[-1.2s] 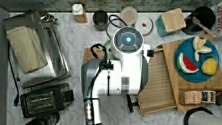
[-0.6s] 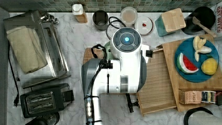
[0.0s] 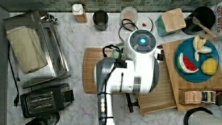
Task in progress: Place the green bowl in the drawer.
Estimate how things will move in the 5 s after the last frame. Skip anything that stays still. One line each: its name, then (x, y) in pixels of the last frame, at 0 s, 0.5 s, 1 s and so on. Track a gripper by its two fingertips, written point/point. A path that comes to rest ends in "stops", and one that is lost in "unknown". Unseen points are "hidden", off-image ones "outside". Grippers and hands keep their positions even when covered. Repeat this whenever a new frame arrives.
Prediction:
green bowl: (123, 54) (145, 60) (161, 66) (158, 70) (154, 71) (151, 74) (149, 78) stops
gripper: (132, 63)/(130, 60) (154, 68)/(153, 65) (166, 76)/(165, 73) (162, 82)/(162, 79) (162, 79)/(161, 77) (157, 83)/(156, 80) (155, 88)/(153, 84) (158, 93)/(152, 81) (161, 93)/(155, 79) stops

